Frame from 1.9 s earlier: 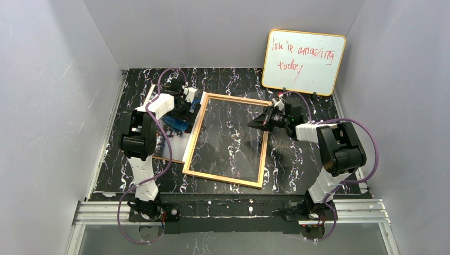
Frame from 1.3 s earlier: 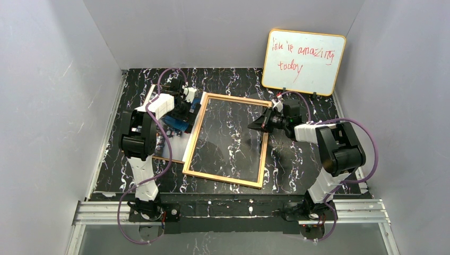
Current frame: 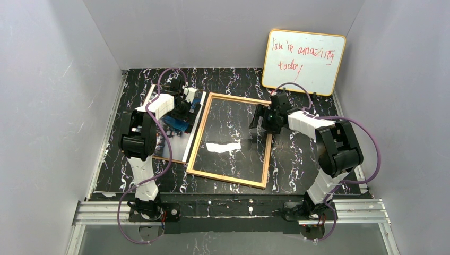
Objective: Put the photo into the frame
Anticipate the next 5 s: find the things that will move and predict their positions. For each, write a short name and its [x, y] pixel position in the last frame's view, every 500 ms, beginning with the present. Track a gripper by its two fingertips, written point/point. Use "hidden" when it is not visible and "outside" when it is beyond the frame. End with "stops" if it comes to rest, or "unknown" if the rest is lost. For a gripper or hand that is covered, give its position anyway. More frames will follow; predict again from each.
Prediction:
wooden picture frame: [234, 138] [234, 138] [234, 138] [235, 138] [238, 140] [241, 140] stops
clear pane: [234, 138] [234, 138] [234, 138] [235, 138] [238, 140] [241, 140] stops
robot's left gripper: [180, 120]/[195, 125] [180, 120]/[195, 125] [180, 120]/[195, 125] [183, 121]/[198, 126] [190, 122]/[205, 129] [191, 127]/[205, 136] [130, 104]/[149, 105] [130, 127]/[148, 129] stops
robot's right gripper: [250, 126]/[265, 132] [253, 124]/[270, 128] [255, 120]/[272, 123] [263, 121]/[279, 128] [263, 117]/[277, 127] [266, 111]/[280, 121] [203, 105]/[219, 110] [185, 127]/[200, 130] [184, 121]/[199, 125] [185, 114]/[197, 122] [182, 110]/[191, 118]

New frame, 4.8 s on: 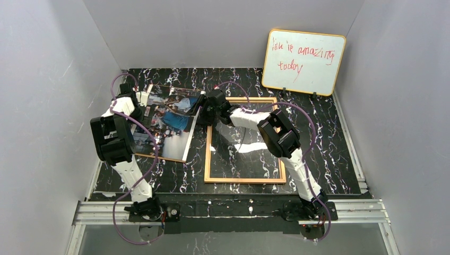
photo with white back: [168, 123] [167, 122] [166, 121] [176, 113] [238, 77] [287, 55] [270, 106] [266, 136] [262, 144] [253, 146] [250, 143]
robot's left gripper: [129, 126]/[147, 129] [129, 126]/[147, 129] [129, 125]/[147, 129] [129, 125]/[147, 129] [120, 111]/[139, 112] [130, 125]/[148, 126] [131, 128]/[149, 128] stops
robot's right gripper: [186, 113]/[196, 121] [178, 109]/[187, 115] [179, 112]/[184, 115] [186, 117]/[186, 117] [208, 82]/[208, 82] [292, 55]/[292, 55] [254, 109]/[254, 109] [240, 124]/[240, 124] [244, 128]/[244, 128] [229, 130]/[229, 130] [223, 128]/[223, 128]

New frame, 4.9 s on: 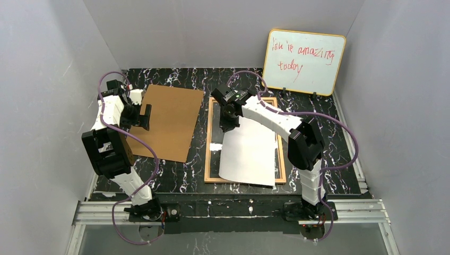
brown backing board: [167, 123] [167, 123] [167, 123] [167, 123] [167, 123] [167, 123] [167, 123] [167, 123] [167, 123] [169, 121] [177, 121]
robot's left gripper: [132, 128]/[150, 129] [132, 128]/[150, 129] [132, 128]/[150, 129] [132, 128]/[150, 129] [122, 120]/[141, 120] [112, 119]/[131, 119] [115, 120]/[134, 120] [119, 121]/[138, 122] [124, 120]/[142, 123] [132, 122]/[149, 126] [141, 123]/[157, 127]
robot's right gripper: [224, 131]/[224, 131] [225, 128]/[225, 128] [228, 128]/[229, 128] [214, 127]/[233, 128] [199, 120]/[217, 123] [186, 127]/[203, 132] [183, 122]/[199, 129] [182, 119]/[196, 128] [174, 110]/[184, 122] [173, 112]/[181, 122] [190, 123]/[191, 123]

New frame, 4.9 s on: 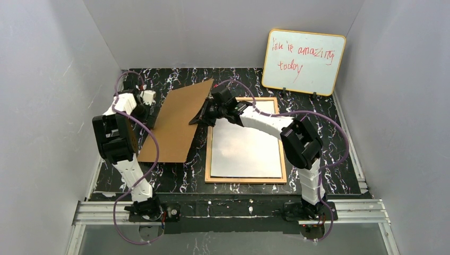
brown backing board: [176, 123] [182, 104] [177, 100] [170, 104] [176, 104] [193, 104] [190, 108] [182, 106] [197, 92] [230, 88] [255, 107]
robot's left gripper: [138, 124]/[155, 128] [151, 101]/[163, 119] [162, 112]/[166, 136] [163, 119]/[164, 125] [161, 110]/[161, 110] [166, 107]/[166, 107] [169, 110]/[169, 110] [168, 102]/[170, 112] [142, 56]/[164, 71] [138, 58]/[160, 66] [182, 108]/[196, 112]
robot's right gripper: [190, 123]/[190, 123] [196, 104]/[196, 104] [195, 102]/[195, 102] [184, 105]/[184, 105] [189, 99]/[197, 112] [217, 106]/[223, 88] [204, 122]/[205, 101] [194, 109]/[194, 108] [201, 93]/[201, 93] [248, 81]/[248, 81] [283, 97]/[283, 97]

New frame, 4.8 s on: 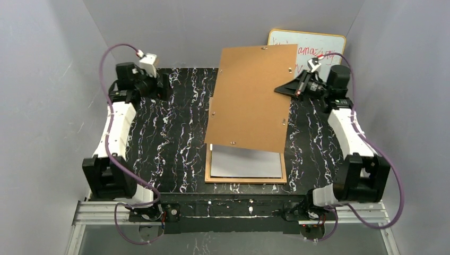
wooden picture frame: [245, 140] [245, 140] [245, 140] [246, 140] [231, 139] [228, 138] [224, 138] stops
photo with white back: [245, 139] [245, 139] [245, 139] [246, 139] [231, 138] [228, 138] [224, 138] stops
brown backing board: [252, 99] [260, 121] [261, 127] [260, 128] [255, 134] [243, 133] [231, 132] [225, 131] stops
robot's left gripper: [157, 87]/[175, 91] [197, 120]/[207, 122] [205, 127]/[212, 128] [209, 128]/[211, 128] [198, 122]/[200, 123] [180, 116]/[191, 116] [166, 120]/[176, 121] [167, 130]/[176, 131] [173, 130]/[182, 132] [179, 133]/[185, 135] [183, 136]/[186, 137]
robot's right gripper: [274, 89]/[274, 89] [283, 108]/[283, 109] [283, 114]/[283, 114] [282, 116]/[282, 116] [275, 122]/[276, 122] [256, 121]/[256, 121] [248, 118]/[248, 118] [244, 119]/[244, 119] stops

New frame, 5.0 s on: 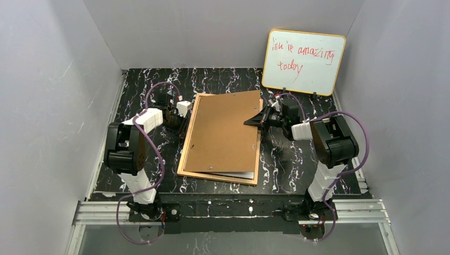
robot's right gripper: [245, 123]/[245, 123] [243, 124]/[243, 124] [242, 124]/[242, 124] [239, 123]/[241, 126] [232, 123]/[247, 131] [236, 125]/[254, 130] [236, 120]/[255, 124] [231, 114]/[248, 118] [198, 140]/[209, 141] [196, 147]/[203, 148] [187, 149]/[195, 149]

